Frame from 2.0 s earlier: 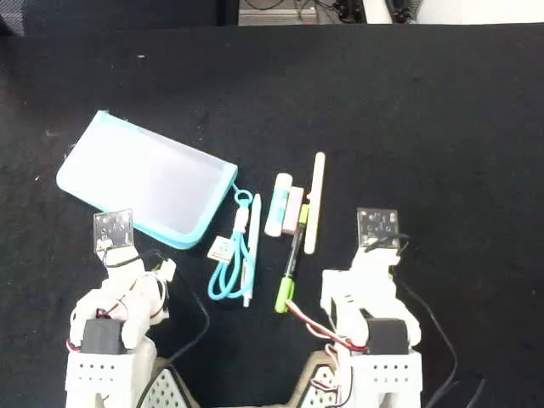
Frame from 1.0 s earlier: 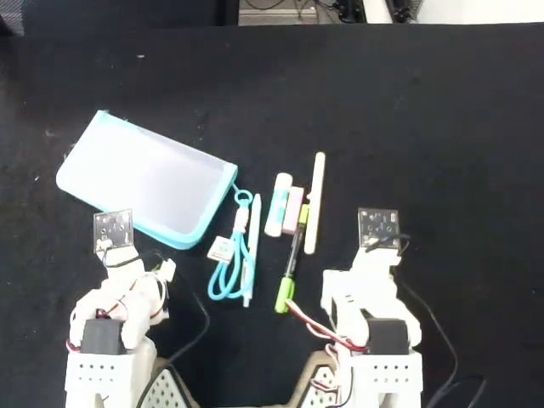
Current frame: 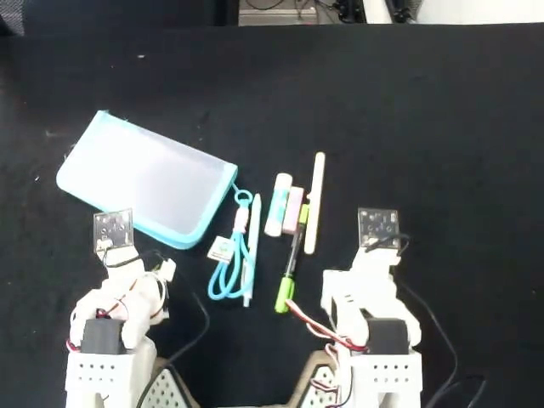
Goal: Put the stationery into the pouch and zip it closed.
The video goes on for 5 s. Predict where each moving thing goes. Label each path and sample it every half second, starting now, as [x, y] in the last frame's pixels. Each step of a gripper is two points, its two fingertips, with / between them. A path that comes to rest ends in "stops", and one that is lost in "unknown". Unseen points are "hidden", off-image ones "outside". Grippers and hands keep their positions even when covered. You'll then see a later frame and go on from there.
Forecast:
left gripper: [130, 265]/[140, 266] [133, 266]/[144, 267] [109, 248]/[128, 245] [66, 217]/[98, 208] [26, 185]/[67, 171] [15, 161]/[53, 149] [86, 174]/[131, 175] [136, 180]/[181, 185] [166, 165]/[211, 175] [166, 161]/[211, 173] [135, 176]/[179, 184]
right gripper: [361, 258]/[371, 258] [361, 258]/[371, 258] [361, 258]/[371, 258] [361, 258]/[371, 258] [370, 240]/[383, 239] [419, 163]/[446, 162] [391, 163]/[434, 157] [308, 181]/[348, 173] [309, 186]/[349, 179] [294, 202]/[332, 193] [254, 234]/[288, 219]

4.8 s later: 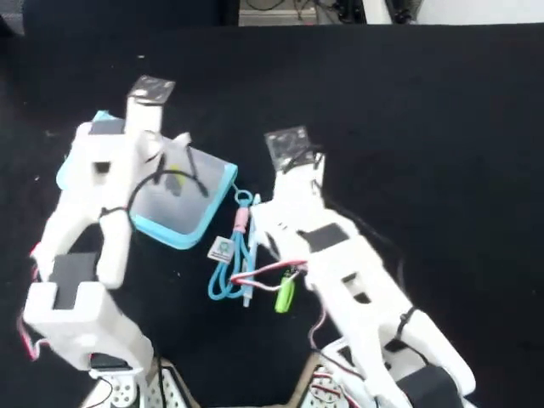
translucent blue zipper pouch: [147, 179] [147, 179] [147, 179] [147, 179] [147, 179] [153, 176] [162, 171] [194, 186] [226, 202] [252, 214] [252, 214]
left gripper: [139, 168]/[183, 179] [129, 188]/[173, 191] [125, 196]/[170, 198] [124, 198]/[168, 199] [124, 198]/[168, 199] [124, 197]/[168, 199] [123, 196]/[168, 198] [134, 202]/[179, 204] [146, 207]/[190, 211] [155, 211]/[198, 216] [155, 211]/[198, 216]
right gripper: [269, 221]/[305, 208] [232, 253]/[263, 235] [229, 259]/[259, 241] [225, 258]/[250, 242] [226, 255]/[238, 247] [274, 205]/[283, 199] [335, 143]/[343, 139] [361, 176]/[370, 174] [388, 208]/[396, 210] [403, 238]/[412, 239] [371, 253]/[382, 243]

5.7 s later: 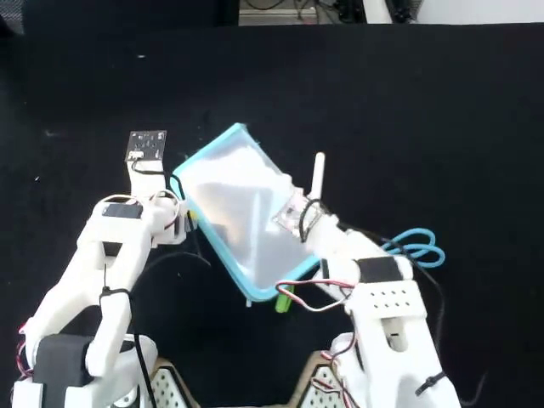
translucent blue zipper pouch: [252, 214] [256, 215] [255, 211] [247, 199] [239, 187] [234, 214] [232, 243] [231, 234] [236, 238] [233, 250] [230, 256]
left gripper: [155, 211]/[198, 216] [155, 212]/[198, 217] [153, 207]/[197, 212] [150, 194]/[195, 199] [147, 181]/[192, 186] [108, 159]/[164, 161] [74, 147]/[141, 146] [82, 148]/[155, 152] [107, 150]/[178, 160] [121, 159]/[188, 173] [139, 190]/[201, 207]
right gripper: [326, 275]/[342, 250] [334, 268]/[343, 253] [330, 246]/[336, 236] [309, 200]/[316, 191] [288, 154]/[297, 145] [246, 149]/[257, 138] [215, 147]/[228, 134] [217, 173]/[228, 160] [218, 199]/[227, 186] [210, 224]/[218, 212] [207, 236]/[215, 222]

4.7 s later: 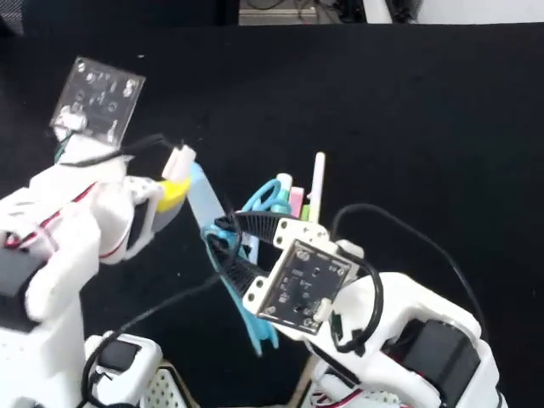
translucent blue zipper pouch: [231, 255] [229, 256] [228, 245] [228, 233] [230, 238] [219, 230] [221, 237] [226, 248] [223, 248] stops
left gripper: [126, 162]/[192, 178] [148, 208]/[207, 226] [151, 210]/[209, 229] [155, 212]/[211, 232] [137, 205]/[195, 214] [120, 199]/[185, 200] [115, 195]/[186, 197] [122, 189]/[190, 191] [135, 182]/[195, 182] [148, 175]/[201, 174] [153, 172]/[208, 173]
right gripper: [207, 235]/[214, 222] [207, 237]/[216, 223] [232, 222]/[241, 209] [257, 207]/[267, 195] [254, 186]/[263, 174] [224, 167]/[234, 155] [212, 166]/[221, 153] [216, 174]/[225, 161] [222, 184]/[230, 171] [227, 193]/[234, 181] [229, 197]/[237, 185]

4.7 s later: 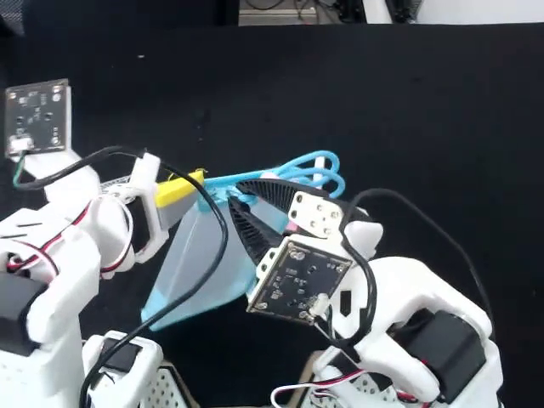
translucent blue zipper pouch: [218, 249] [220, 249] [221, 250] [217, 245] [210, 236] [205, 233] [201, 233] [198, 234] [195, 233] [192, 233] [190, 234]
left gripper: [153, 173]/[203, 171] [153, 172]/[211, 174] [153, 171]/[219, 177] [152, 174]/[203, 180] [150, 179]/[172, 183] [146, 183]/[155, 186] [139, 187]/[147, 190] [132, 191]/[140, 193] [126, 193]/[133, 196] [120, 195]/[127, 197] [117, 197]/[124, 200]
right gripper: [229, 197]/[236, 185] [229, 196]/[237, 185] [230, 196]/[238, 184] [233, 196]/[239, 186] [236, 198]/[241, 189] [223, 206]/[230, 194] [197, 220]/[210, 199] [171, 233]/[190, 205] [156, 235]/[176, 209] [147, 232]/[166, 212] [146, 236]/[160, 220]

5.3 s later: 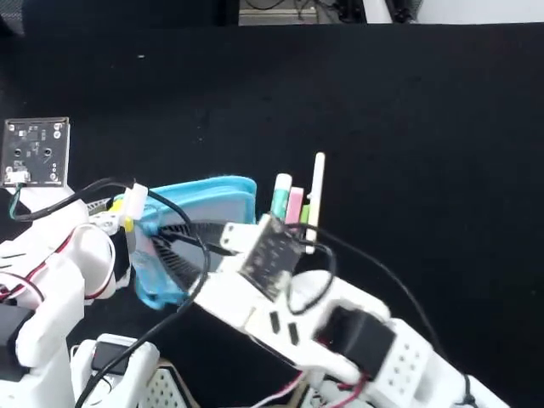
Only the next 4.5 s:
translucent blue zipper pouch: [191, 235] [191, 235] [190, 232] [187, 234] [190, 236] [189, 236] [192, 236] [199, 236] [205, 238] [211, 241]
left gripper: [118, 198]/[126, 201] [118, 198]/[126, 201] [115, 196]/[122, 200] [110, 201]/[119, 205] [117, 204]/[125, 207] [114, 204]/[123, 207] [118, 203]/[126, 206] [131, 205]/[138, 208] [151, 209]/[159, 214] [173, 213]/[182, 221]
right gripper: [151, 237]/[158, 229] [161, 223]/[177, 207] [145, 225]/[165, 191] [142, 235]/[156, 199] [141, 239]/[149, 203] [139, 237]/[146, 210] [161, 215]/[164, 201] [208, 198]/[214, 186] [247, 194]/[255, 181] [282, 191]/[293, 179]

